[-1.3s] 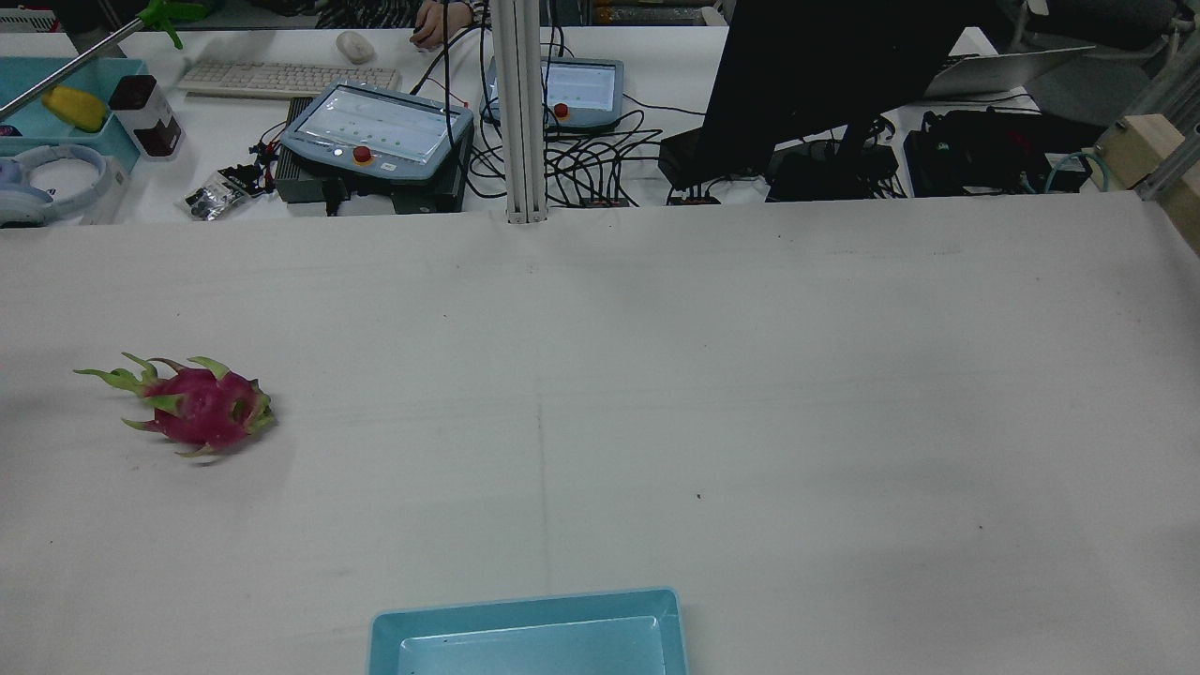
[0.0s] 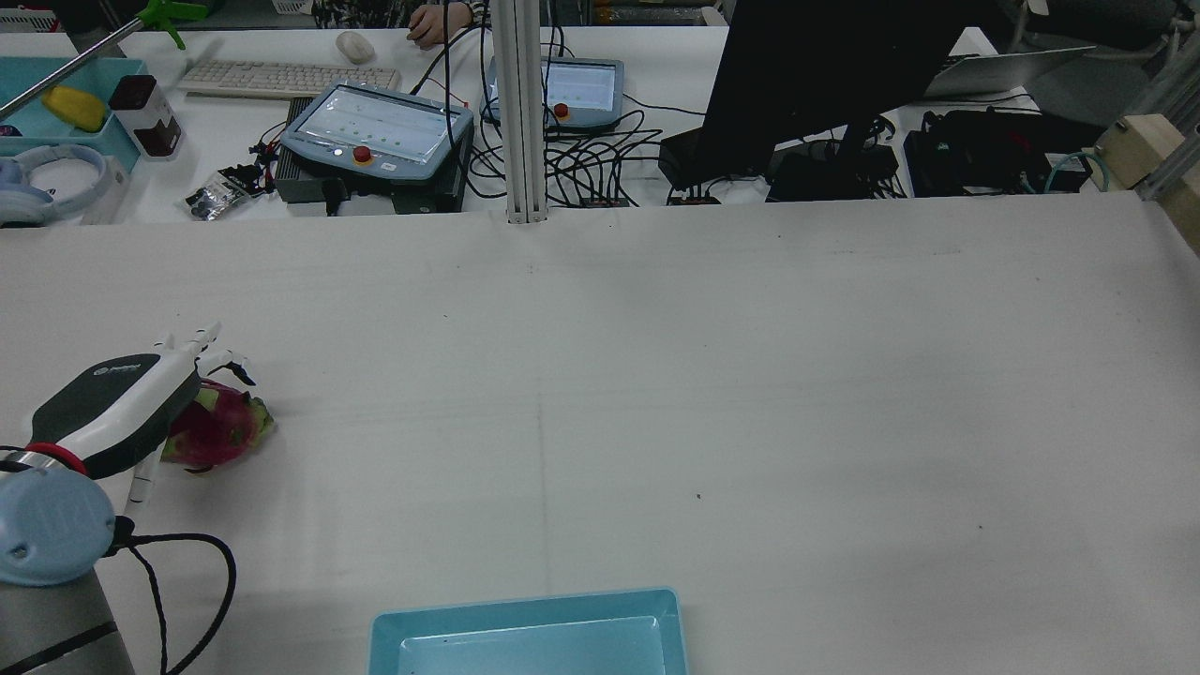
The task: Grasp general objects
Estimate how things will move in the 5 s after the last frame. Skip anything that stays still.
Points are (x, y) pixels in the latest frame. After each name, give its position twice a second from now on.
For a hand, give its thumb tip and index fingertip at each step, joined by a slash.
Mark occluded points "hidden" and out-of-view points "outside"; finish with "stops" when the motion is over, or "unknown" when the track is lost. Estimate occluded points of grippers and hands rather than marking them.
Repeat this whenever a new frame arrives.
pink dragon fruit: (206, 420) (219, 417) (232, 414) (237, 406) (238, 401) (238, 398) (236, 396) (249, 386) (263, 377) (302, 372) (436, 386)
white five-fingered robot hand: (131, 510)/(251, 383) (162, 494)/(263, 379) (193, 478)/(276, 376) (205, 466)/(281, 376) (206, 461)/(280, 376) (206, 458)/(274, 372) (203, 456)/(268, 369) (210, 441)/(279, 358) (217, 426)/(289, 347) (241, 416)/(330, 342) (329, 427)/(487, 366)

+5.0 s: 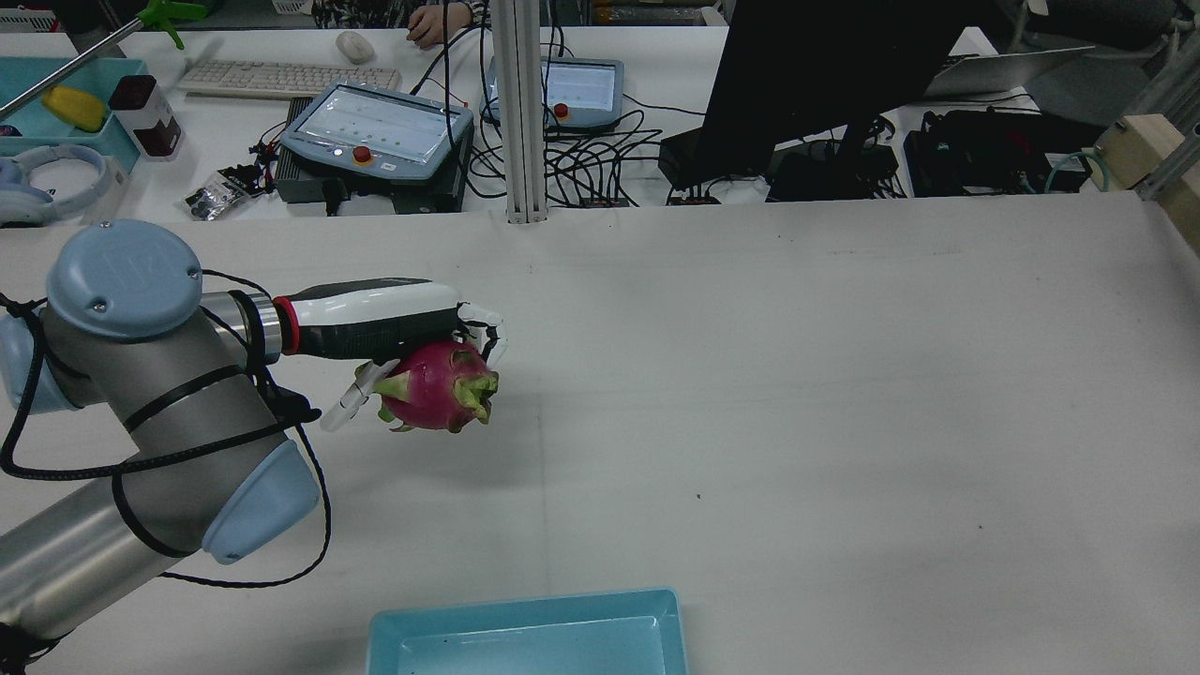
pink dragon fruit: (435, 384) (469, 428) (542, 553) (604, 663) (611, 673) (600, 673) (569, 673) (552, 673) (540, 673) (570, 665) (595, 655)
white five-fingered robot hand: (328, 426)/(486, 364) (348, 468)/(529, 406) (406, 585)/(616, 542) (456, 673)/(690, 662) (461, 673)/(702, 673) (455, 673)/(693, 673) (439, 673)/(667, 673) (436, 673)/(651, 673) (437, 673)/(638, 673) (425, 673)/(627, 653) (363, 627)/(559, 568)

